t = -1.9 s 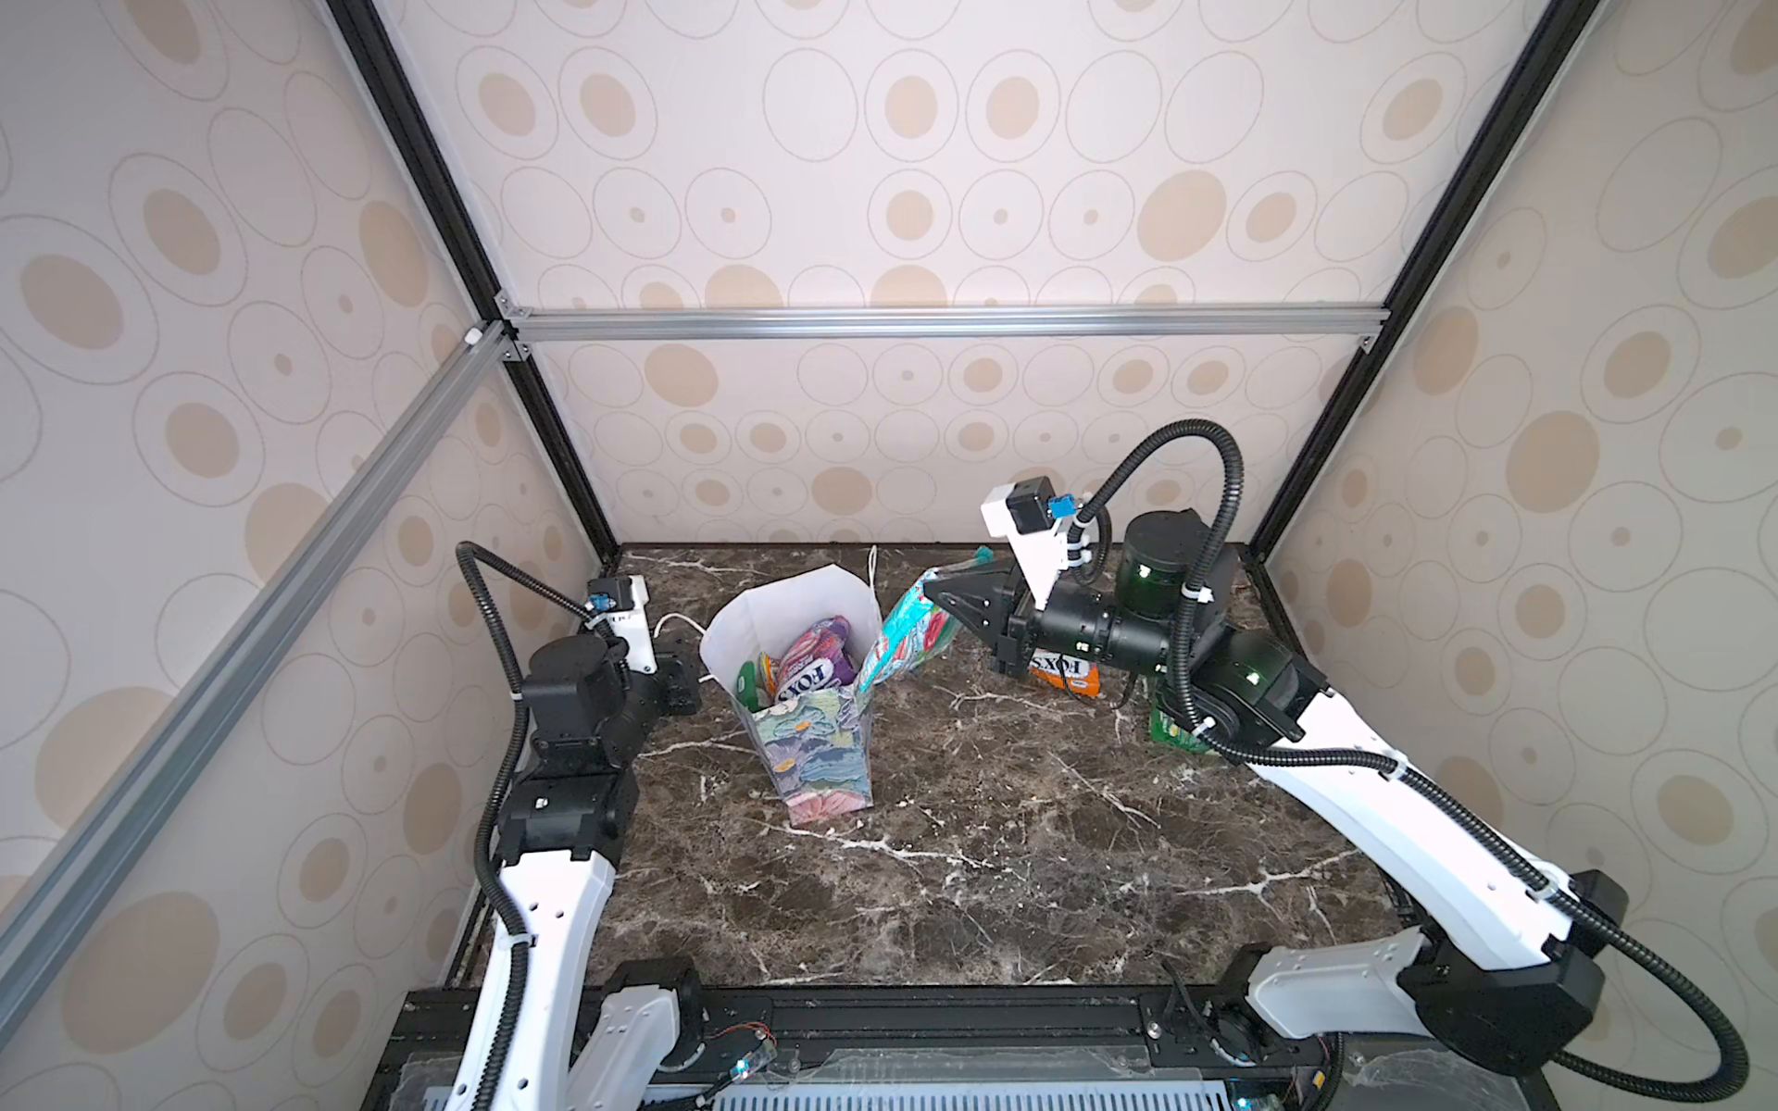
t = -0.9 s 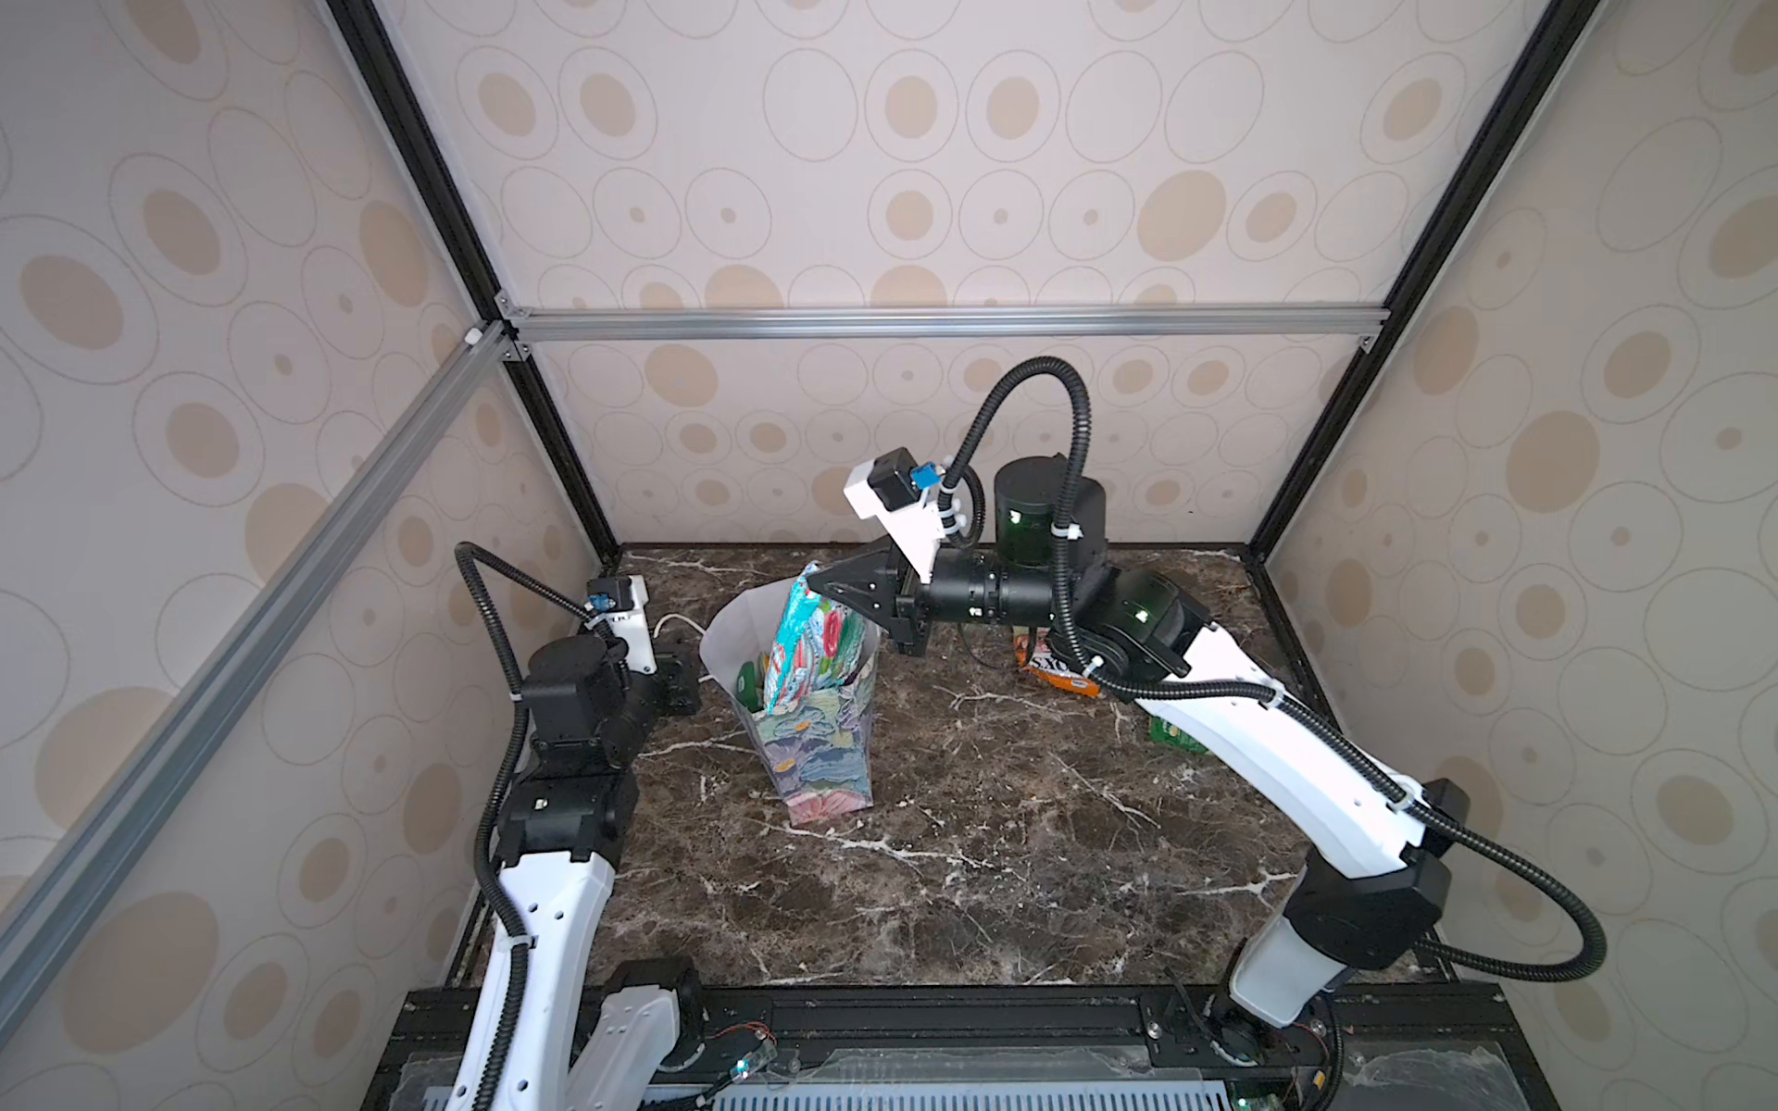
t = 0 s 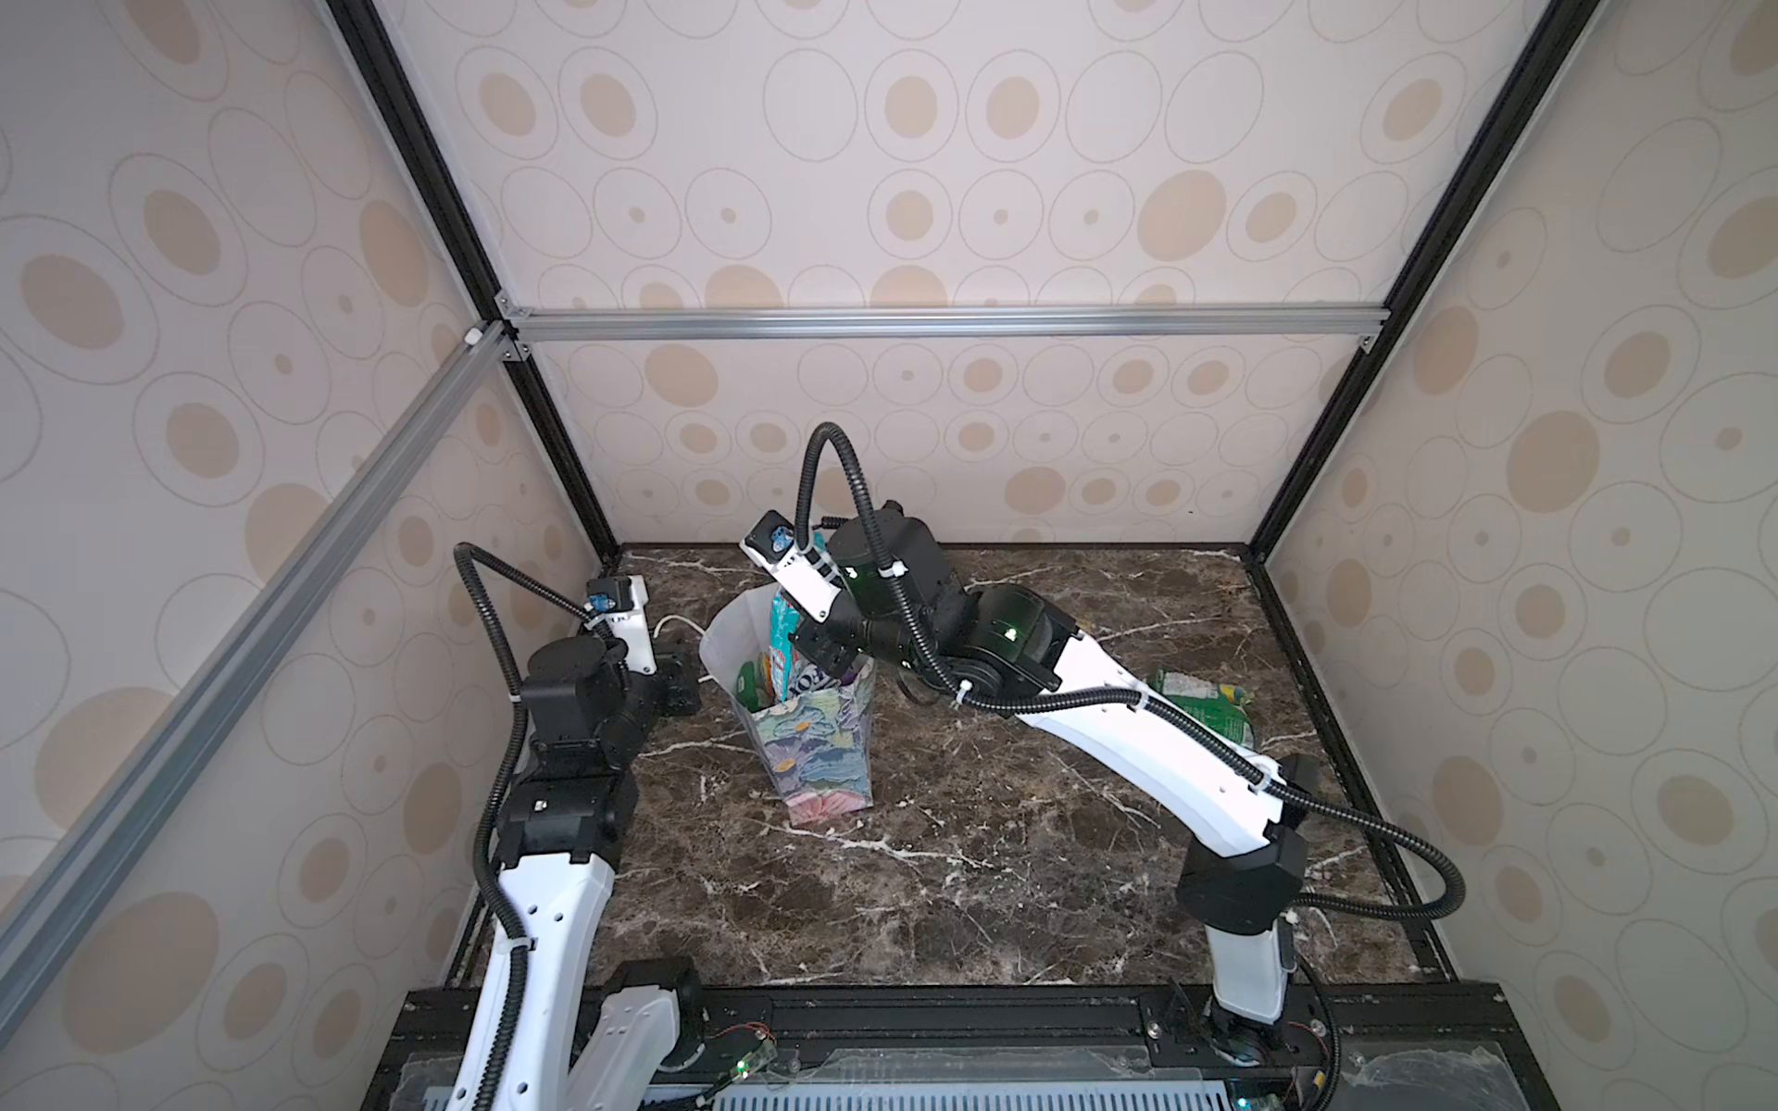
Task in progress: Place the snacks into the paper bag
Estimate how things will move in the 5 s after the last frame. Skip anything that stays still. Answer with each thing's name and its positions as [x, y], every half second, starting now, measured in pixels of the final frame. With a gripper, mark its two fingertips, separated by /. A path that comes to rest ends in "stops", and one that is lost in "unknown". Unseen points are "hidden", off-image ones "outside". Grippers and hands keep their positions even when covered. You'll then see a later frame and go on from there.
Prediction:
teal snack packet: [792, 642] [804, 638] [819, 627] [820, 624] [805, 626] [800, 592] [754, 631] [764, 649] [801, 655] stops
right gripper: [789, 636]/[795, 628] [793, 638]/[798, 630] [801, 623]/[807, 615] [807, 625]/[813, 617] [802, 660]/[807, 651] [811, 653]/[817, 644] [776, 661]/[783, 651] [778, 656]/[791, 640] [800, 645]/[820, 622] [844, 652]/[863, 624] [973, 664]/[990, 634]

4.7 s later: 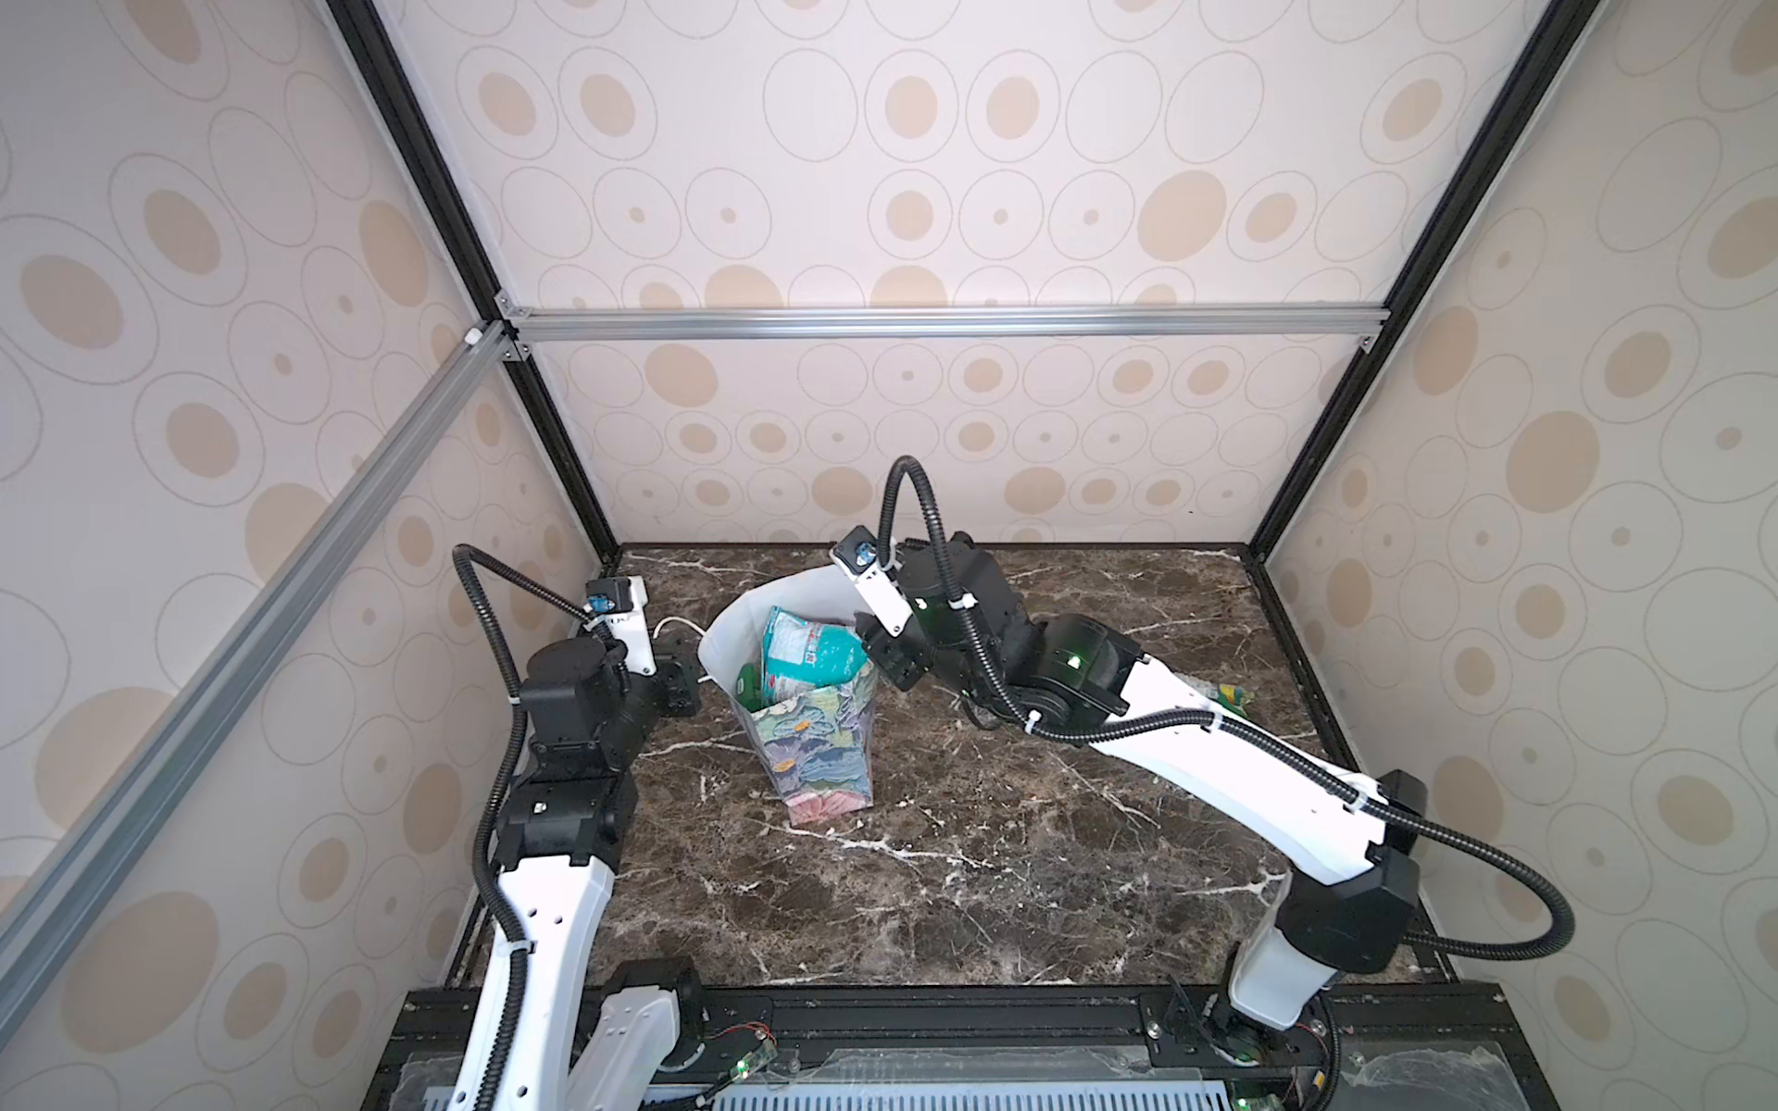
right gripper: [861, 655]/[881, 625] [1008, 680]/[1027, 653] [1046, 706]/[1072, 683] [1026, 712]/[1060, 694] [1013, 709]/[1052, 695] [1011, 712]/[1050, 698] [1010, 713]/[1049, 700] [1011, 715]/[1046, 704] stops

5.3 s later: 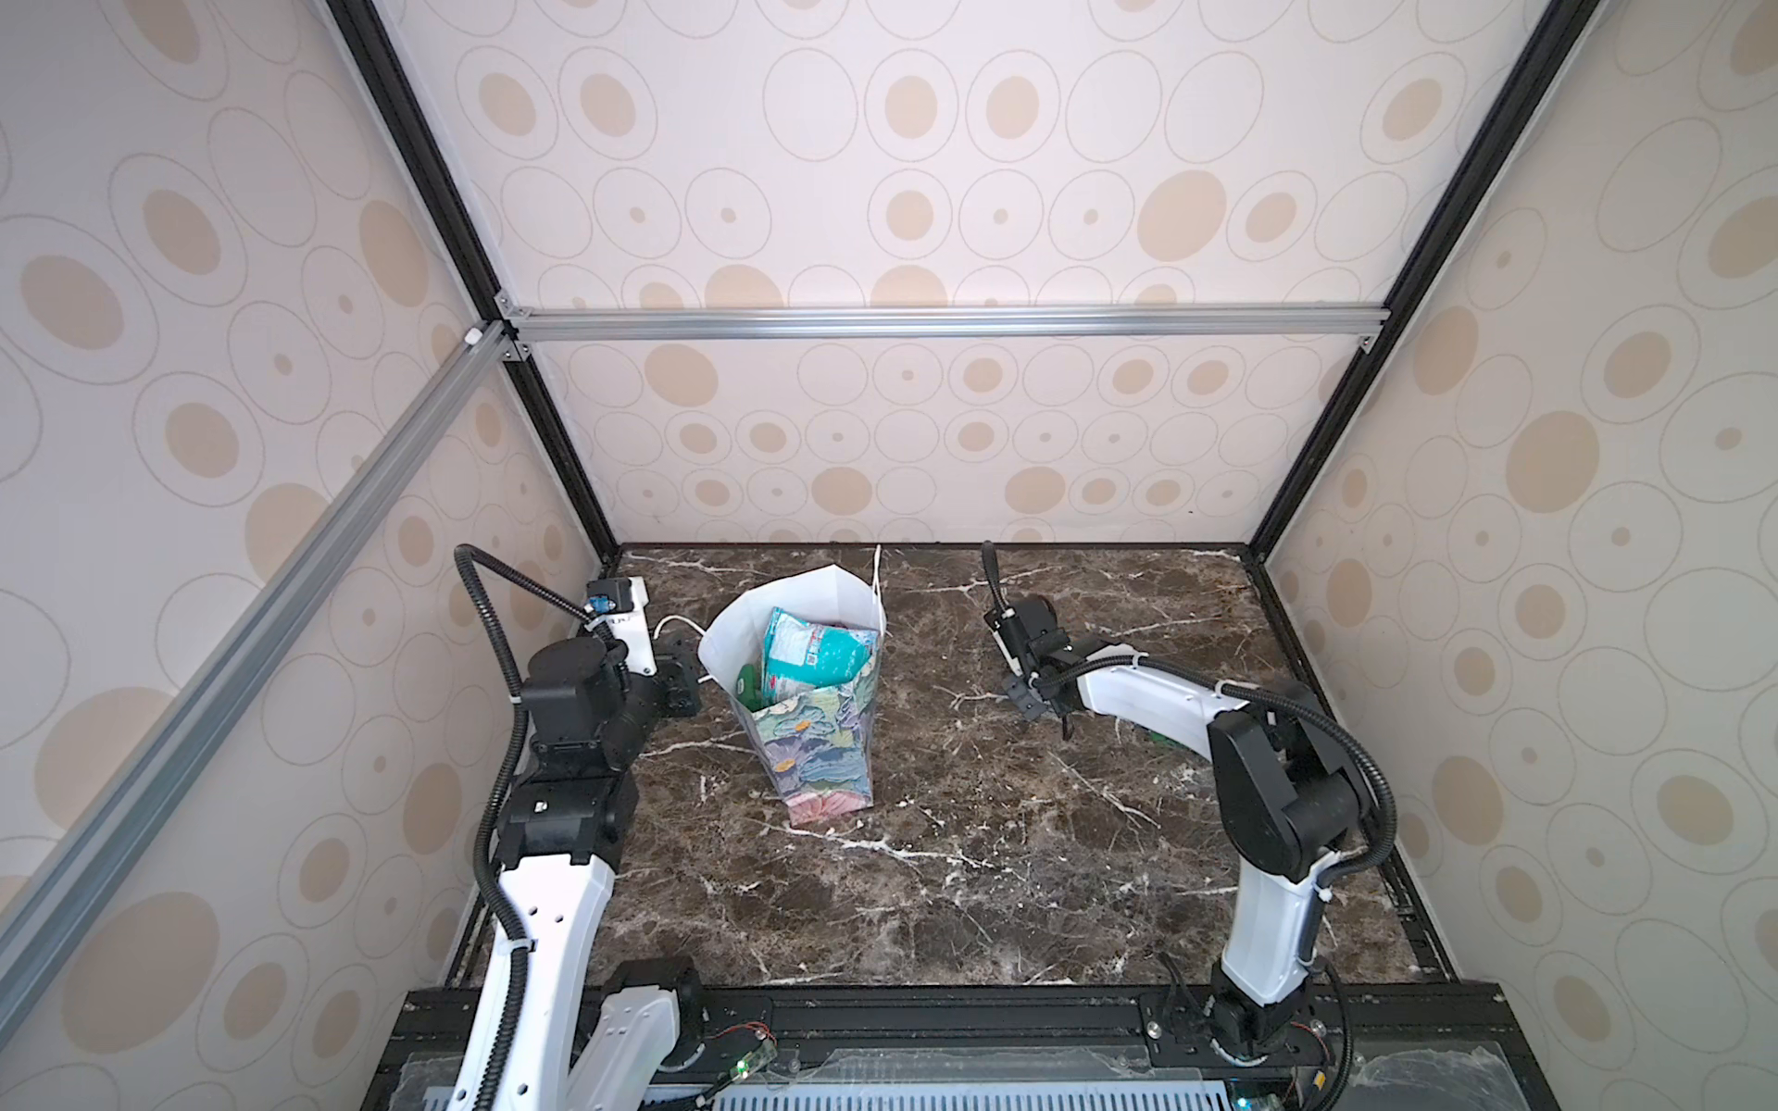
orange Fox's candy packet: hidden [1053, 686] [1053, 691] [1053, 694] [1053, 694] [1053, 694] [1053, 692] [1047, 690] [1040, 687] [1023, 662] [1012, 631]
right gripper: [1025, 711]/[1036, 705] [1034, 692]/[1045, 683] [1037, 693]/[1060, 680] [1035, 708]/[1066, 692] [1023, 744]/[1058, 727] [1017, 758]/[1053, 742] [1027, 756]/[1045, 746] [1029, 745]/[1040, 736] [1030, 717]/[1041, 708] [1040, 684]/[1046, 673] [1038, 648]/[1044, 637]

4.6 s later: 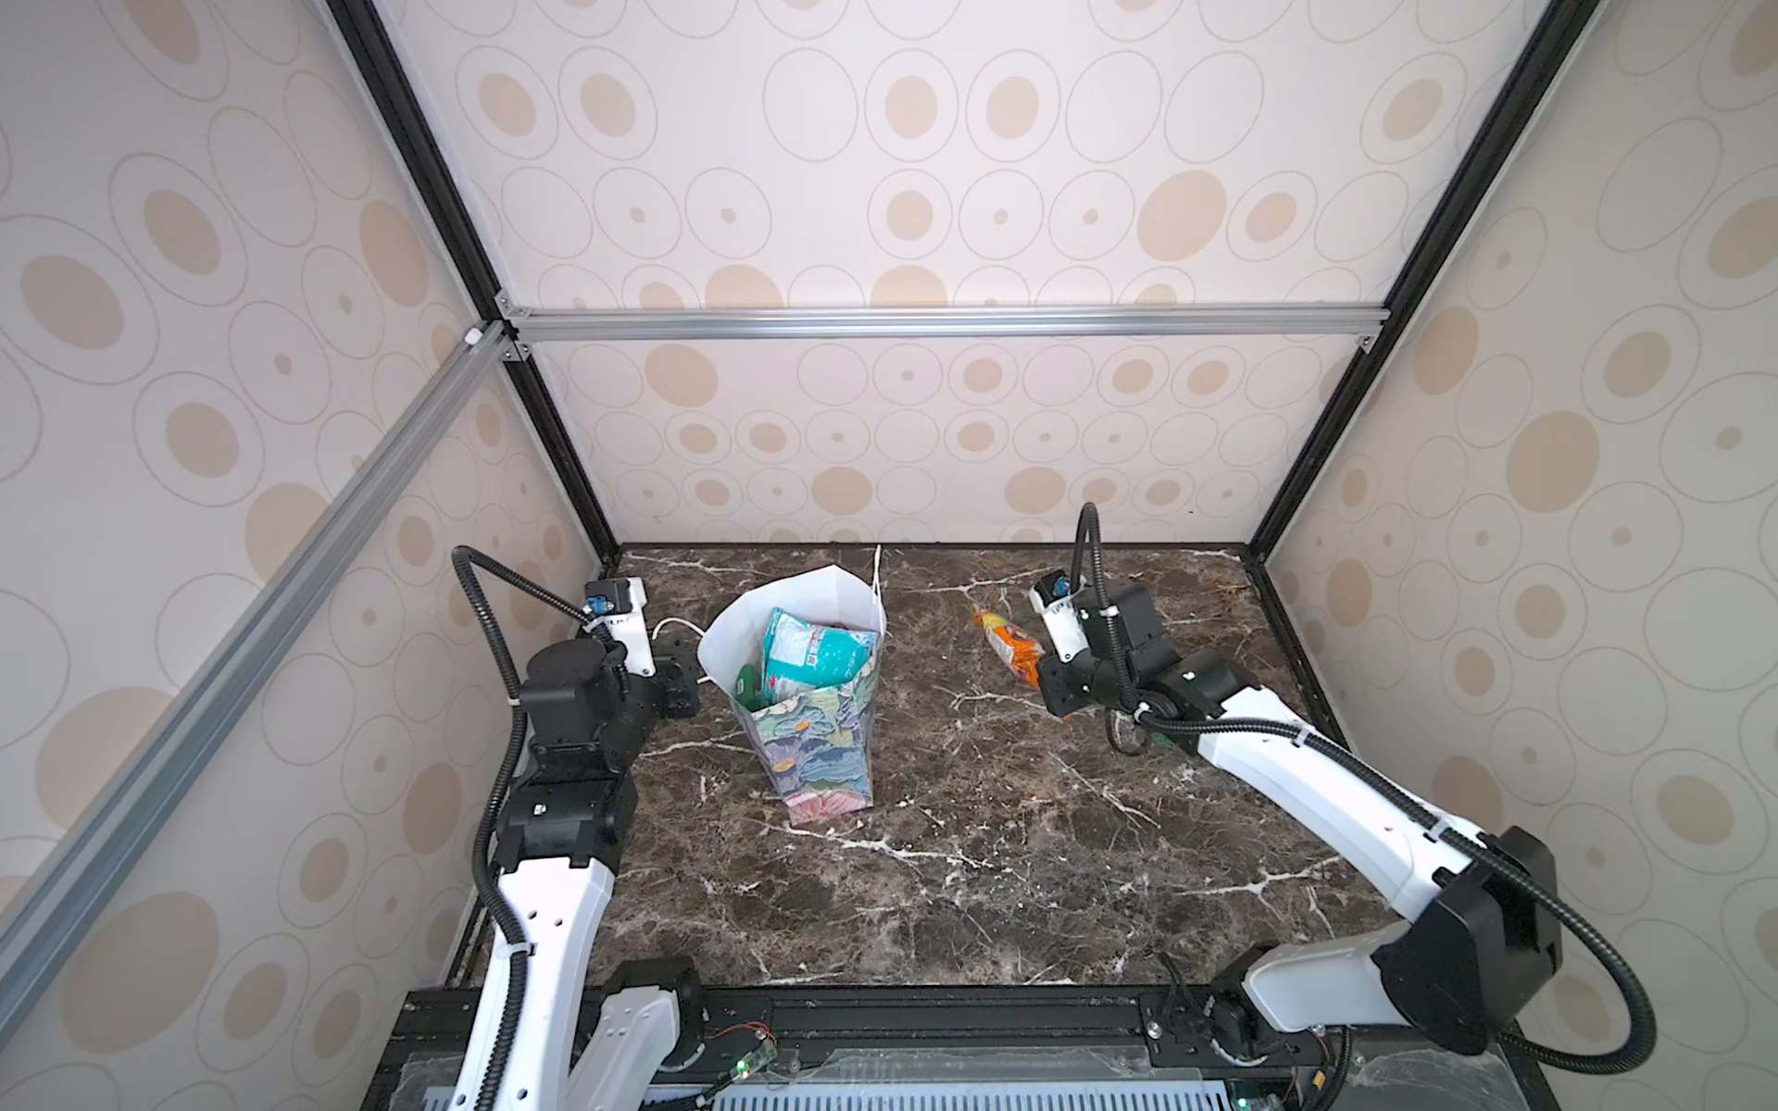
orange Fox's candy packet: [1020, 655] [1010, 625] [969, 593] [898, 582] [823, 583] [786, 594] [790, 606] [794, 624] [795, 650] stops
right gripper: [1042, 678]/[1047, 667] [1037, 641]/[1043, 630] [1005, 611]/[1011, 602] [935, 599]/[941, 590] [864, 593]/[870, 584] [823, 627]/[829, 617] [808, 645]/[816, 634] [801, 658]/[810, 649] [796, 677]/[806, 666] [801, 674]/[823, 649] [873, 668]/[895, 637]

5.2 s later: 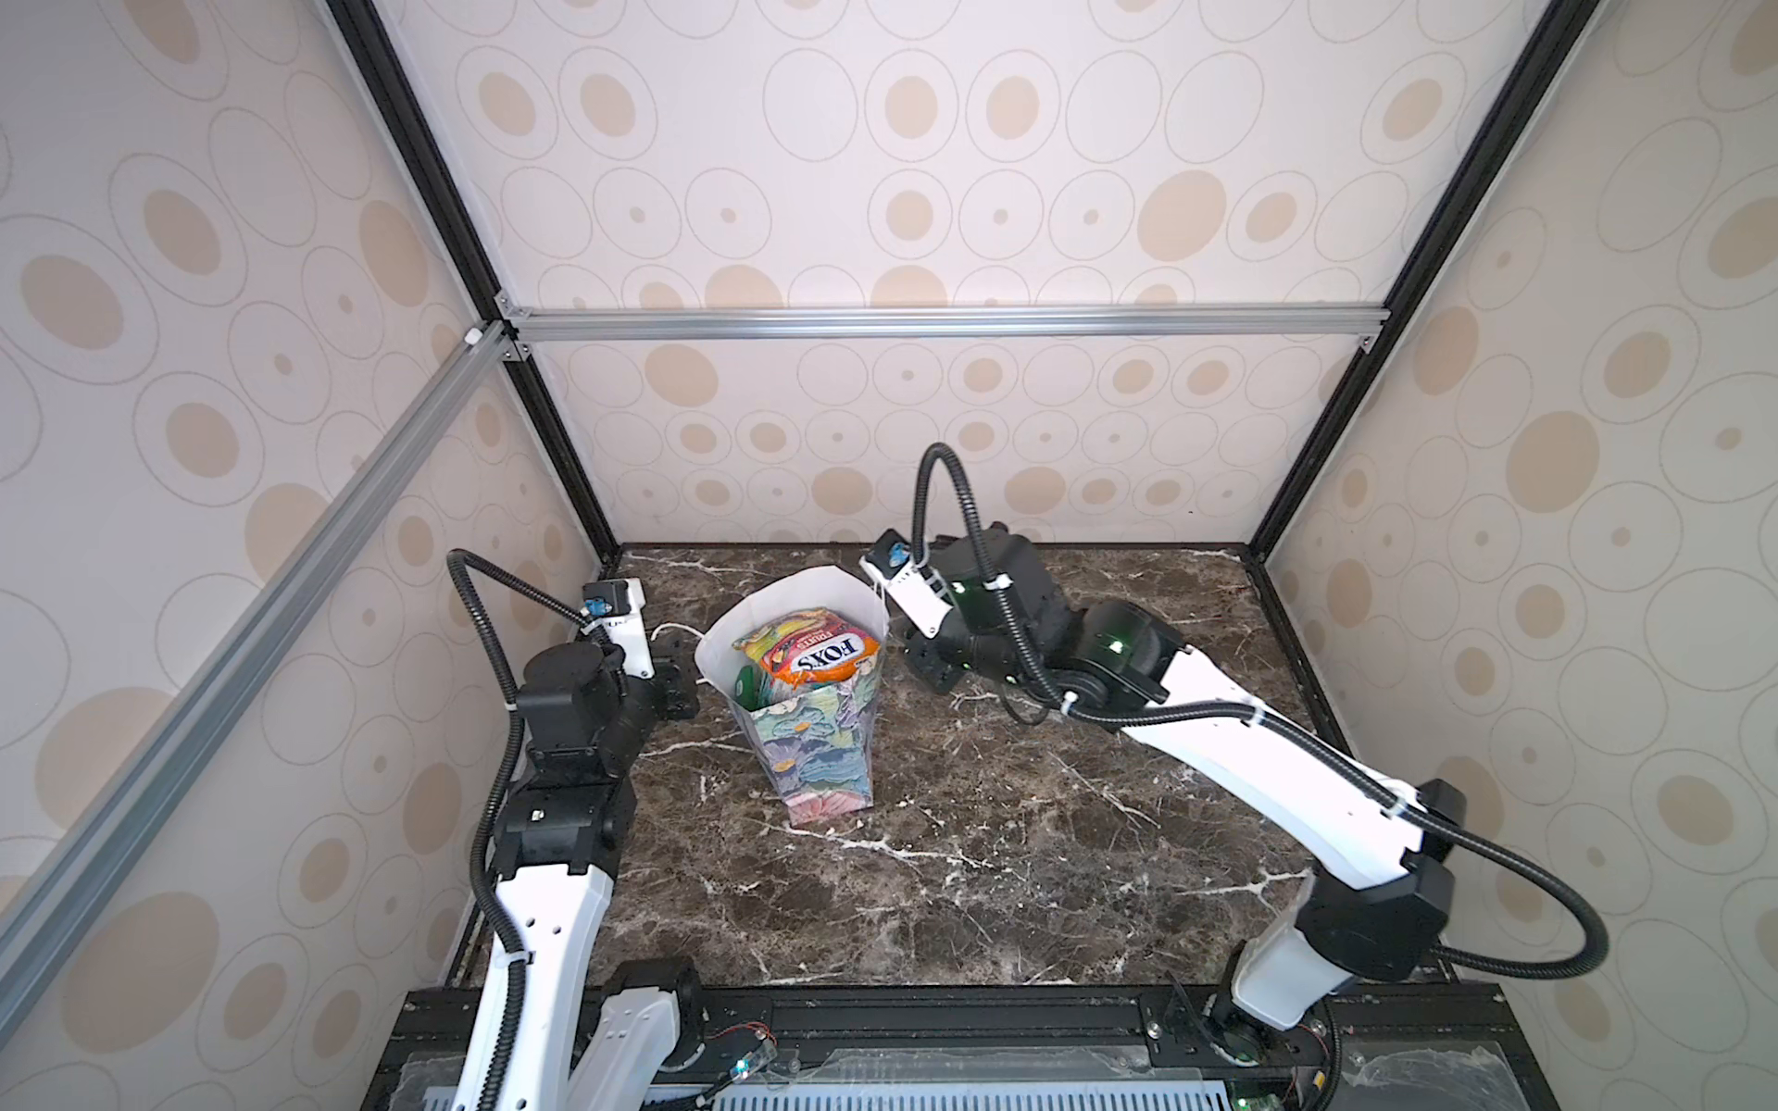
right gripper: [908, 667]/[928, 633] [1010, 680]/[1032, 655] [1083, 713]/[1112, 695] [1097, 724]/[1132, 706] [1102, 726]/[1137, 707] [1107, 729]/[1143, 709] [1111, 733]/[1147, 711] [1115, 737]/[1151, 715] [1120, 738]/[1154, 718] [1131, 734]/[1155, 719] [1141, 727]/[1150, 719]

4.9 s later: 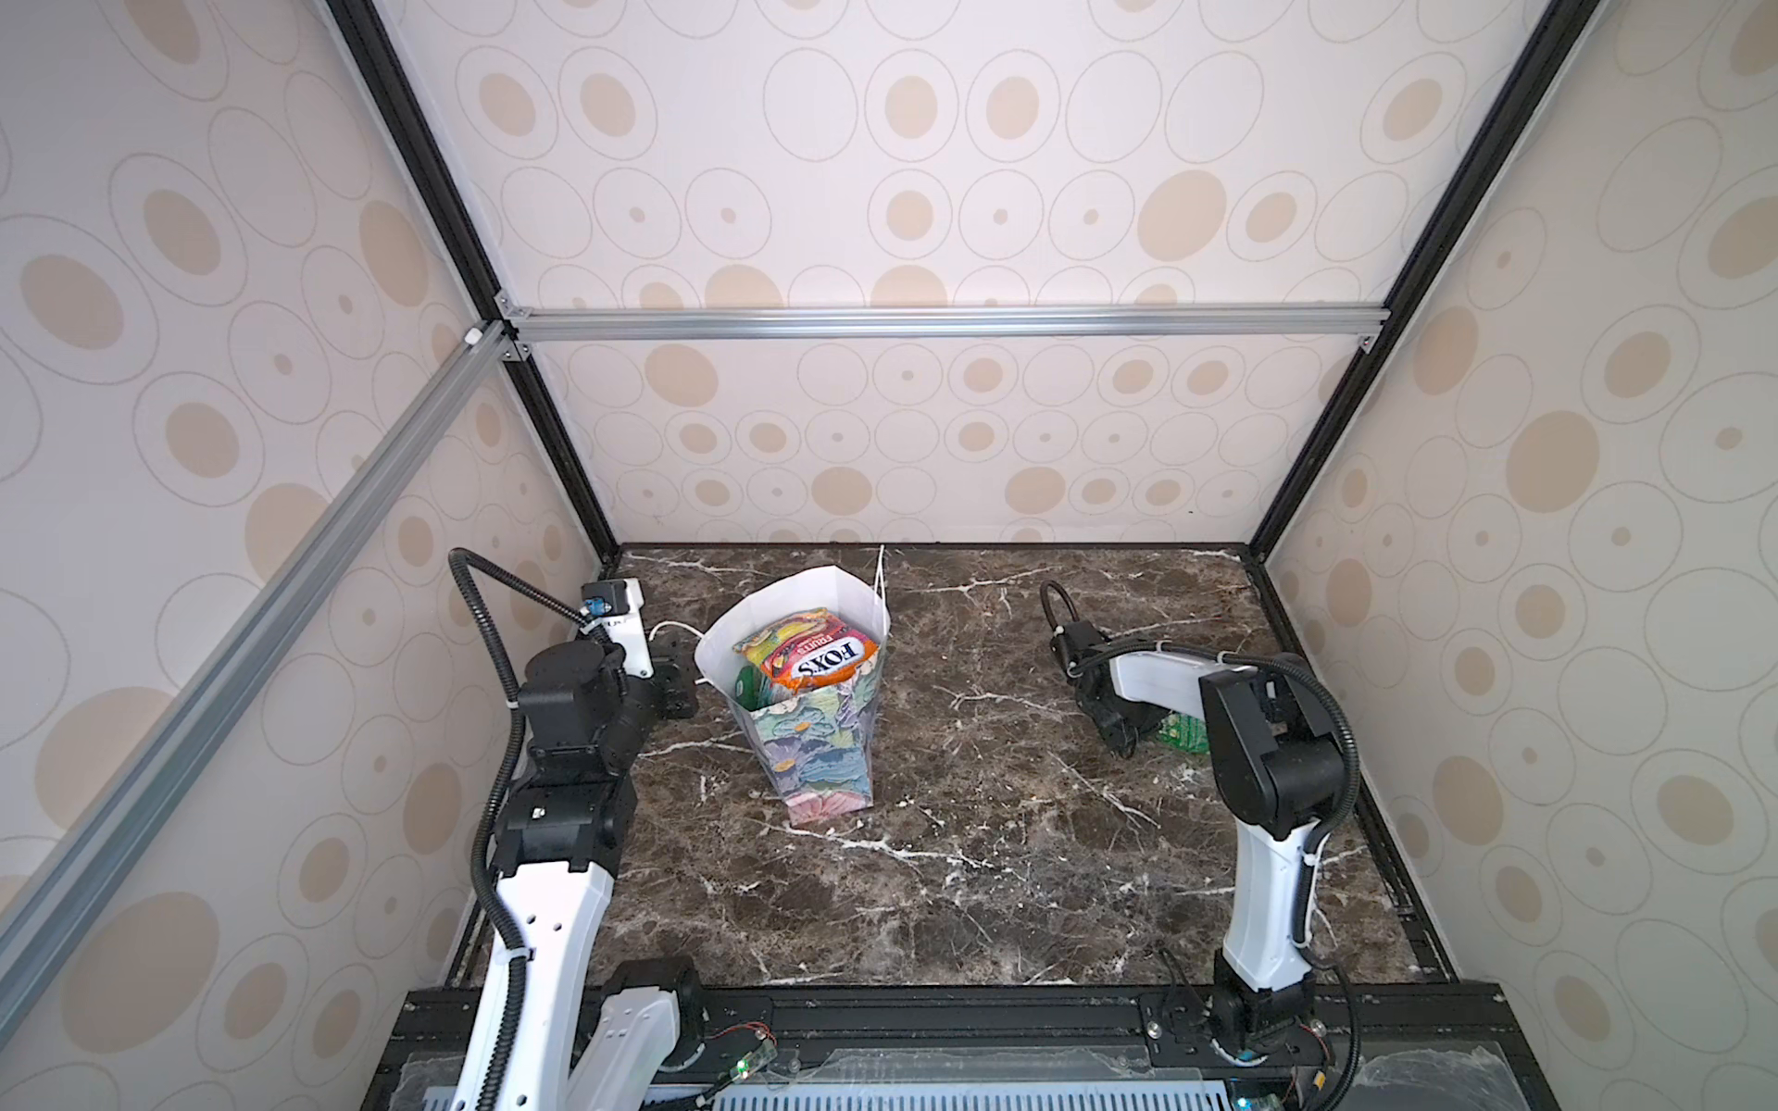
green snack packet: [1197, 717] [1195, 717] [1182, 720] [1156, 701] [1104, 654] [1079, 607] [1013, 568] [930, 553] [867, 547] [808, 567] [786, 603]
right gripper: [1142, 728]/[1150, 719] [1139, 725]/[1147, 717] [1129, 716]/[1137, 708] [1121, 696]/[1129, 687] [1115, 663]/[1121, 652] [1085, 602]/[1090, 593] [1020, 555]/[1023, 547] [929, 526]/[935, 517] [863, 520]/[868, 512] [798, 542]/[803, 534] [778, 578]/[783, 569]

